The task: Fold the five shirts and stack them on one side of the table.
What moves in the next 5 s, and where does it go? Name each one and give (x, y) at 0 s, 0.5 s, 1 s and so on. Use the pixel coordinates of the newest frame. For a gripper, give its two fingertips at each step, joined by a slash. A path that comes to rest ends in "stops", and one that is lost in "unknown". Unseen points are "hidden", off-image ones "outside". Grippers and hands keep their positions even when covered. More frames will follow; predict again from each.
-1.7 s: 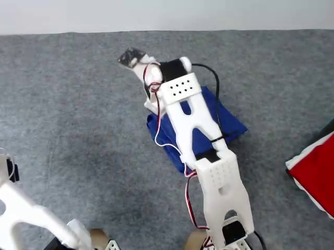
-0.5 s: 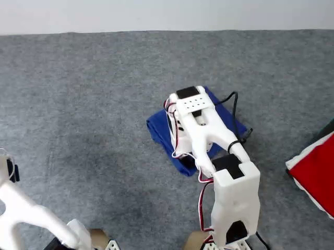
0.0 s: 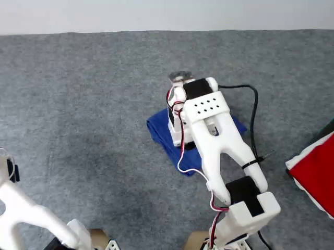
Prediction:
folded blue shirt: (196, 129) (196, 129) (196, 129) (196, 129) (195, 128) (196, 126) (204, 123) (245, 120) (290, 123) (319, 141) (325, 156)
right gripper: (192, 121)/(192, 147) (203, 120)/(203, 149) (213, 119)/(213, 150) (221, 118)/(221, 150) (218, 122)/(218, 143) (217, 121)/(215, 126) (224, 108)/(222, 113) (263, 105)/(261, 110) (311, 111)/(308, 116) outside outside

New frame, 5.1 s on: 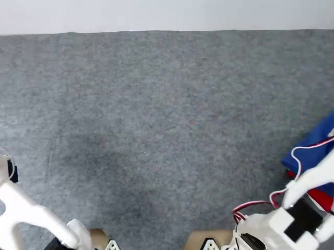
folded blue shirt: (326, 158) (330, 165) (333, 170) (333, 171) (333, 171) (333, 171) (333, 171) (333, 169) (333, 169) (333, 172) (333, 173)
right gripper: outside outside outside outside outside outside (333, 171)/(332, 186) (330, 167)/(324, 182) outside outside outside

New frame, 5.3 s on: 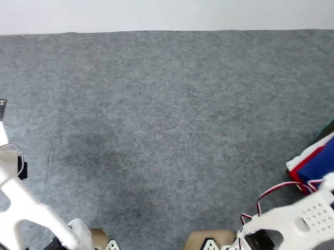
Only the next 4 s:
left gripper: (6, 165)/(7, 169) (19, 157)/(20, 162) (40, 149)/(41, 154) (73, 147)/(74, 152) (86, 151)/(88, 155) (94, 156)/(98, 159) (96, 160)/(101, 162) (96, 164)/(101, 166) (96, 169)/(101, 171)
right gripper: outside outside outside (305, 119)/(303, 129) (268, 153)/(266, 159) (241, 166)/(237, 168) (227, 172)/(222, 173) (224, 176)/(219, 177) (223, 180)/(218, 182)

